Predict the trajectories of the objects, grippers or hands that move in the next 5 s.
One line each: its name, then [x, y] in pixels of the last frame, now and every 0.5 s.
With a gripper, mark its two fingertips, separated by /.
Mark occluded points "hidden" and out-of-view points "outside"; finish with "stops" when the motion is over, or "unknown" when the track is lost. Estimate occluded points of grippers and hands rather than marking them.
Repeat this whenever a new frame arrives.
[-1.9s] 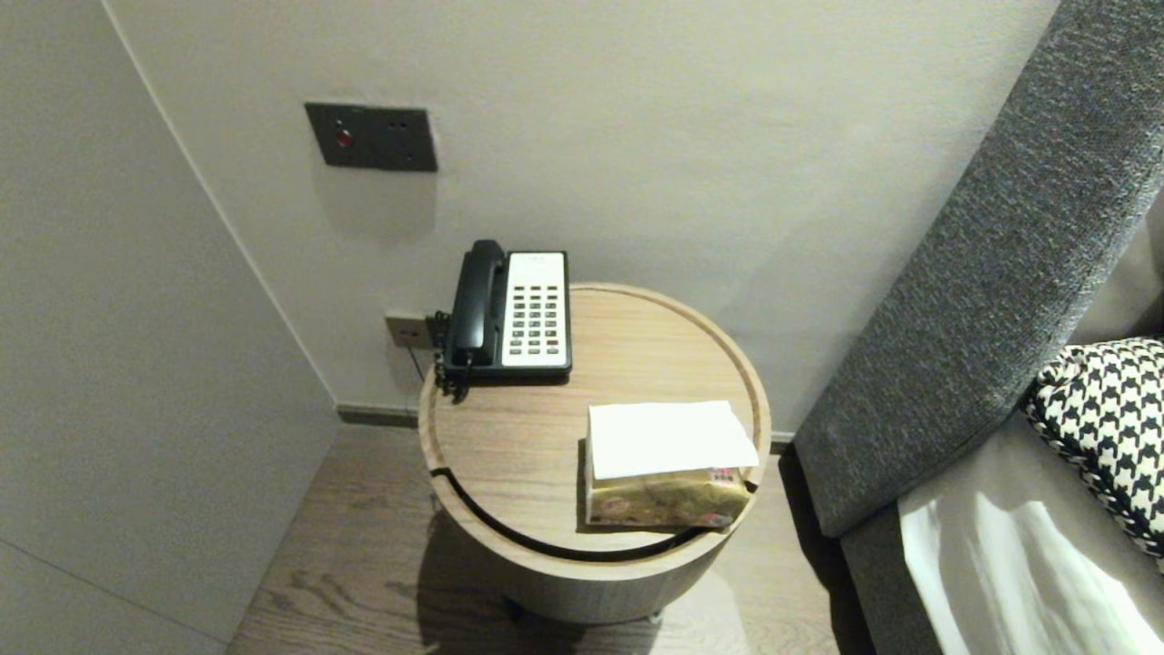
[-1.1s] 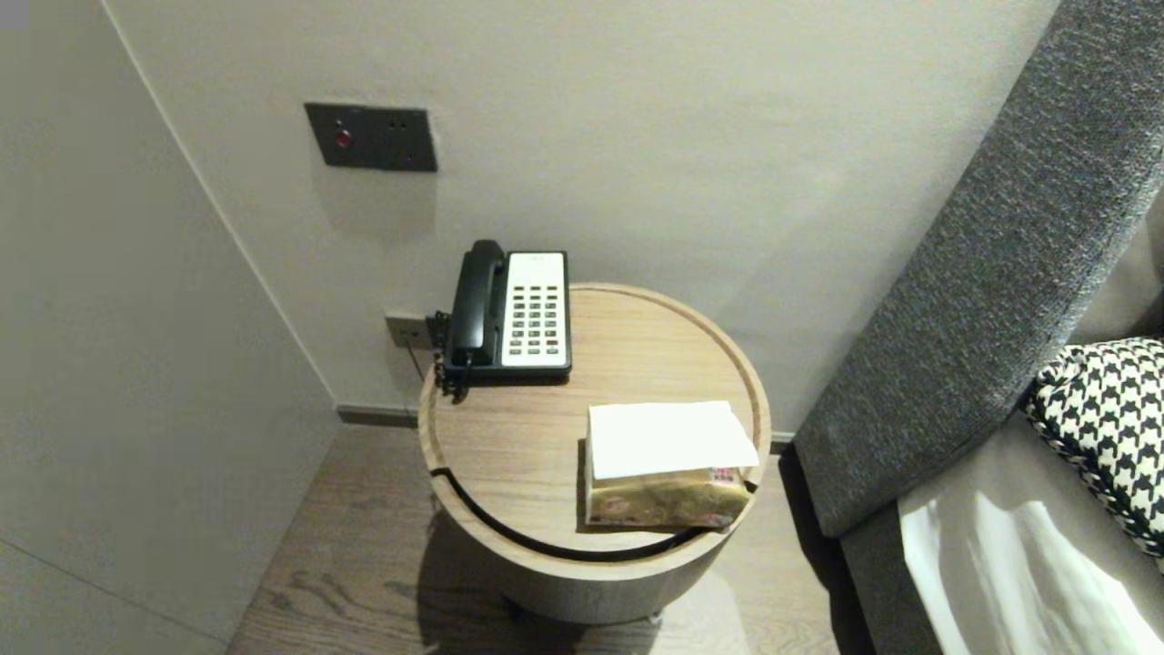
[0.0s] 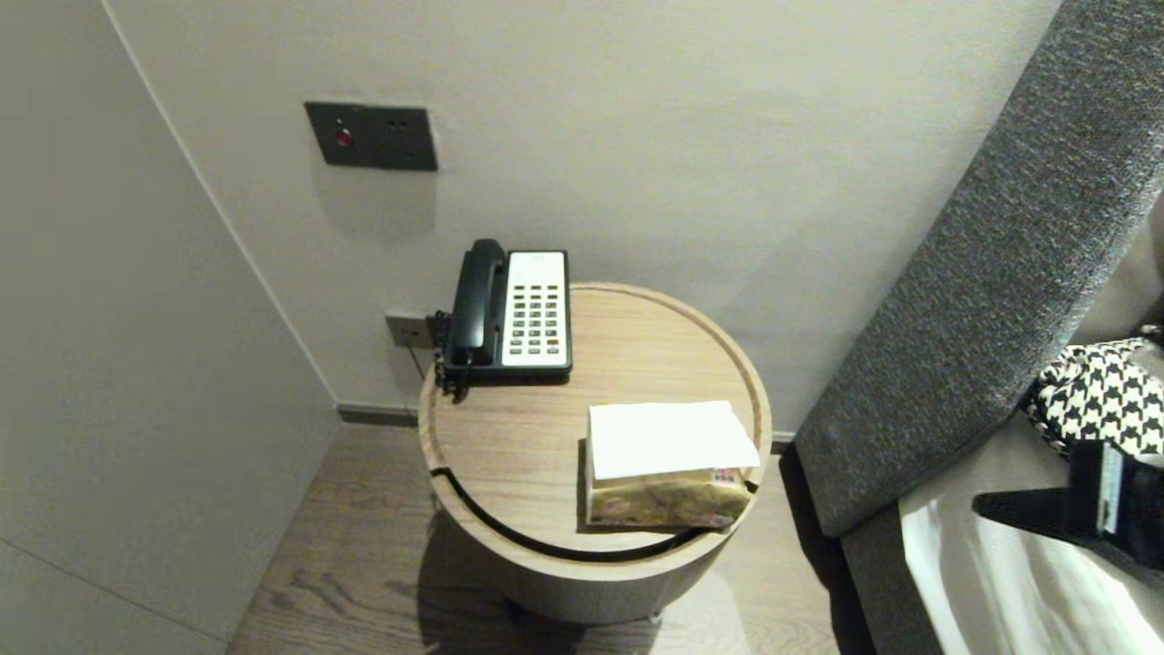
curved wooden drawer: [589, 499] [589, 499] [589, 499] [589, 499] [589, 499] [589, 509] [589, 555] [589, 599] [589, 625] [589, 635] [589, 637]
robot's right gripper: [976, 496]/[979, 498] [851, 539]/[854, 541] [768, 528]/[771, 529] [737, 510]/[739, 511] [724, 503]/[726, 504] [725, 510]/[728, 511] [732, 536]/[734, 537] [748, 586]/[752, 587] [766, 651]/[769, 652] outside outside

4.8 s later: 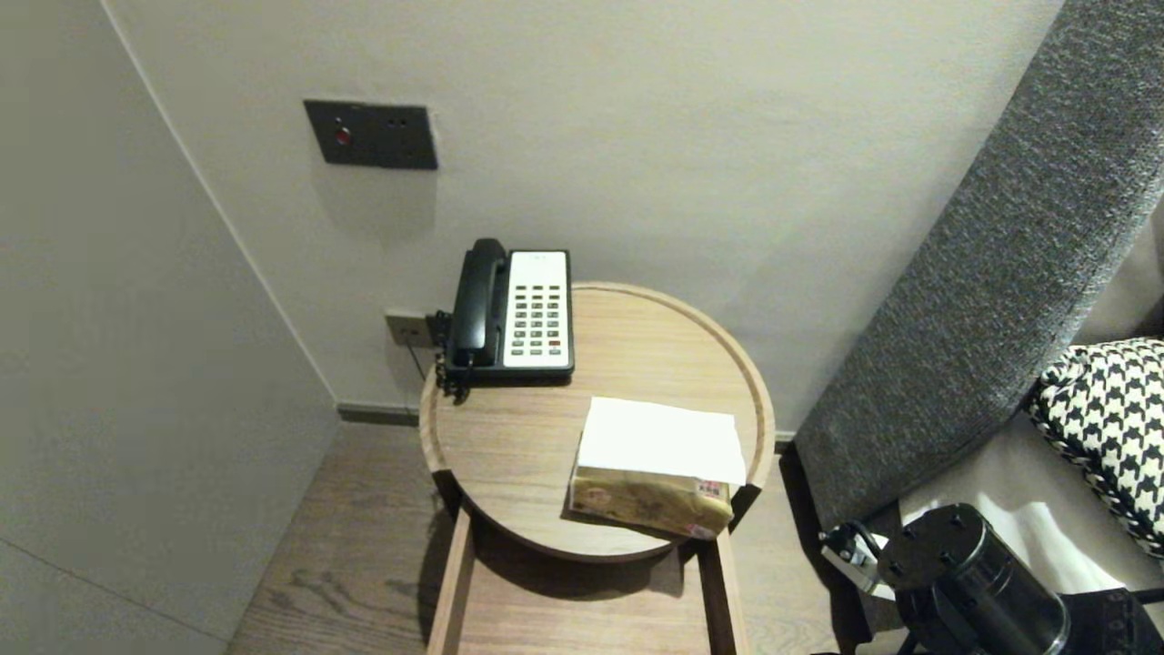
robot's right gripper: outside [789, 651]/[792, 652] [812, 521]/[815, 522] [852, 357]/[855, 359] [811, 315]/[814, 315] [762, 396]/[763, 393] [719, 433]/[728, 403] [733, 506]/[728, 421] [709, 491]/[701, 394] [679, 488]/[676, 393] [672, 516]/[667, 418]

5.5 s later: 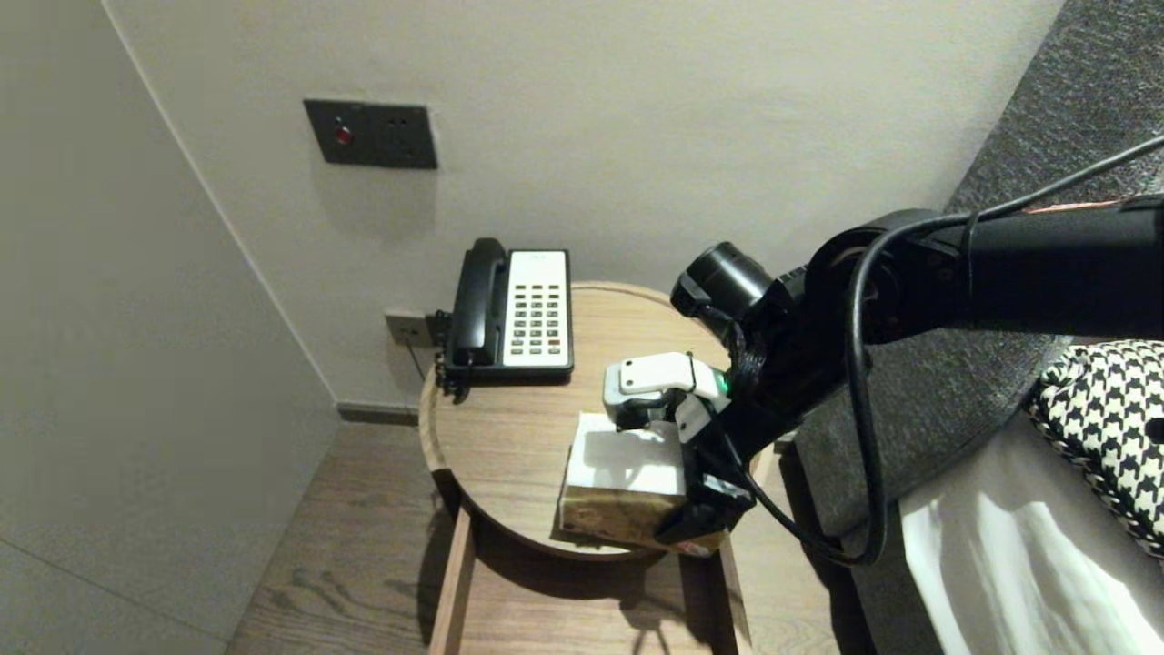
gold tissue pack: [646, 482] [644, 474] [657, 516] [670, 563] [658, 605] [631, 632] [614, 644] [606, 647] [598, 650] [593, 651] hidden
robot's right gripper: [661, 538]/[654, 439] [652, 520]/[650, 448] [669, 515]/[666, 453] [692, 628]/[683, 547] outside/[660, 596] outside/[635, 615] outside/[631, 649] outside outside outside outside

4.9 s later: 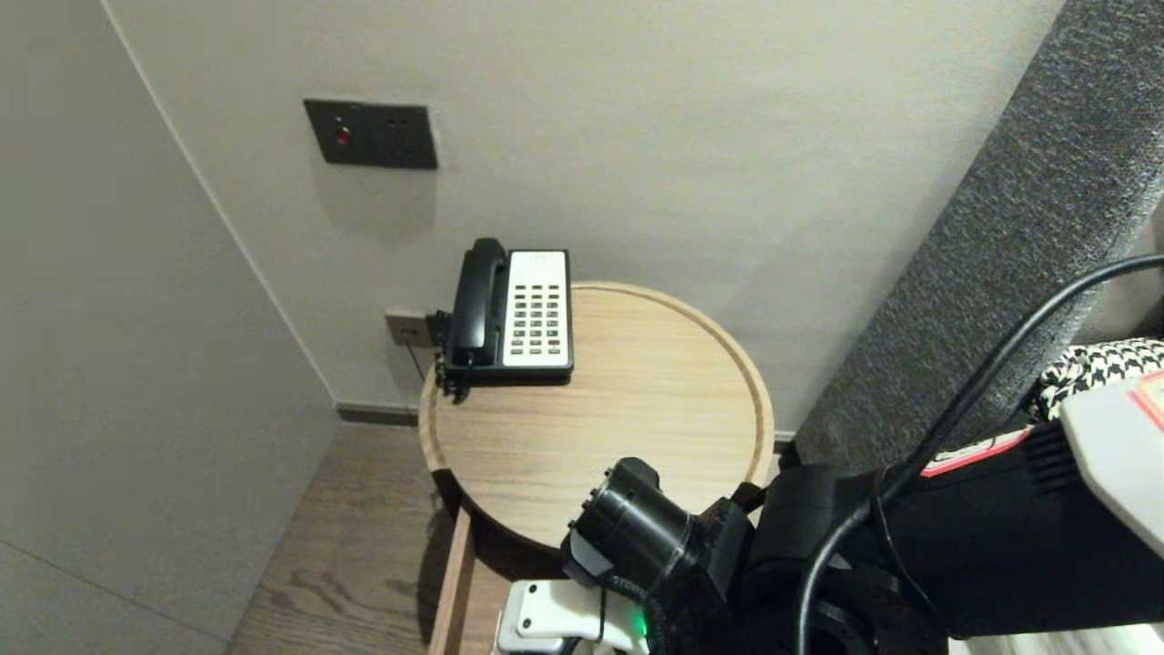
robot's right gripper: outside outside/[588, 650] outside/[595, 643] outside/[600, 613] outside/[625, 592] outside/[705, 587] outside outside outside outside outside

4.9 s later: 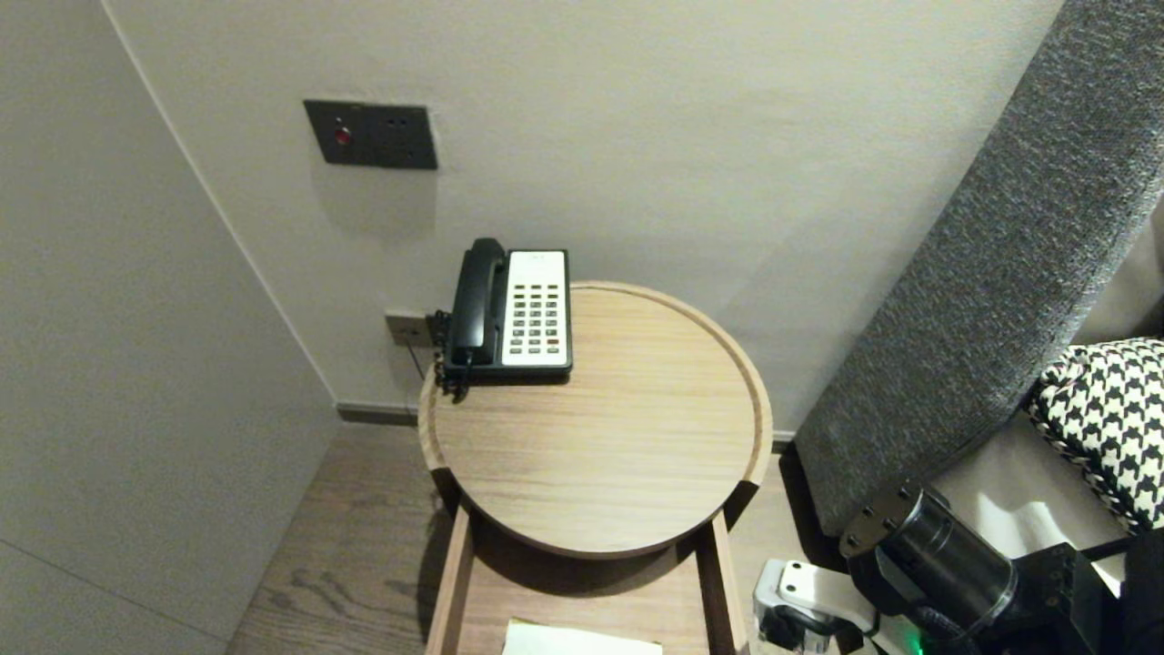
gold tissue pack: [582, 650] [574, 635] [566, 604] [568, 567] hidden hidden hidden hidden hidden hidden hidden
curved wooden drawer: [587, 628] [582, 608] [578, 577] [581, 540] [583, 519] [584, 506] [586, 493] stops
robot's right gripper: outside outside [724, 645]/[725, 642] [714, 602]/[715, 599] [707, 572]/[708, 570] [700, 557]/[702, 554] [699, 544]/[700, 542] [698, 537]/[700, 535] [713, 565]/[715, 563] [751, 587]/[753, 585] [817, 553]/[819, 552]

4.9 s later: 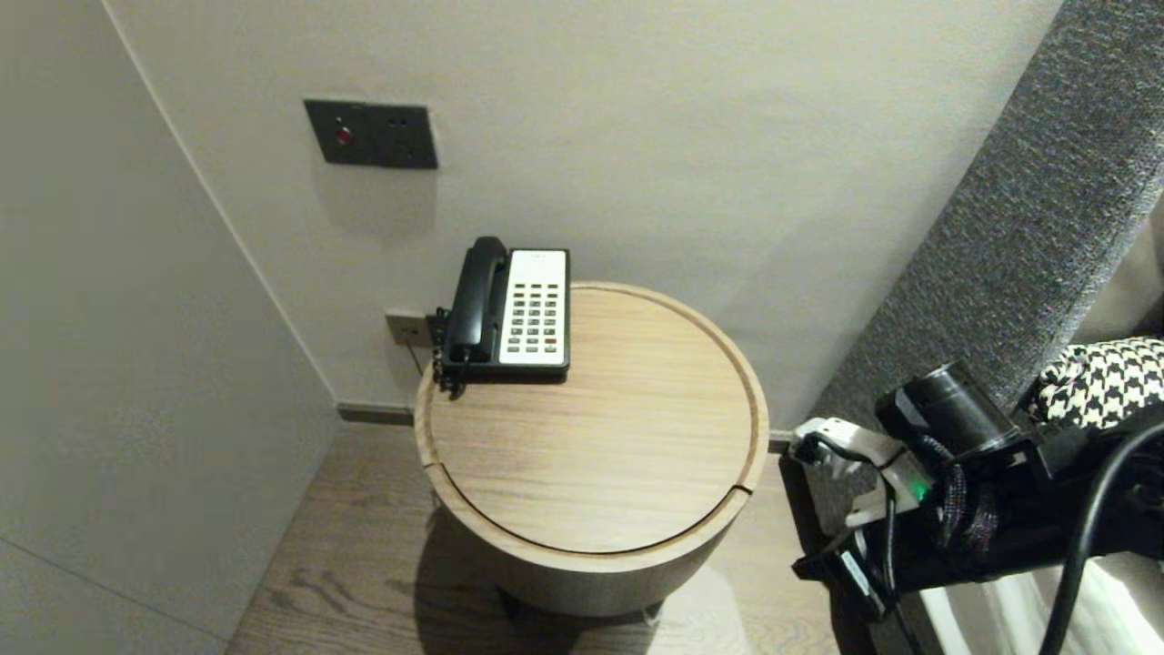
robot's right gripper: [797, 567]/[799, 565] [881, 507]/[883, 506] [1032, 455]/[1036, 455] [1162, 452]/outside [1142, 608]/[1146, 607] outside outside outside outside outside outside

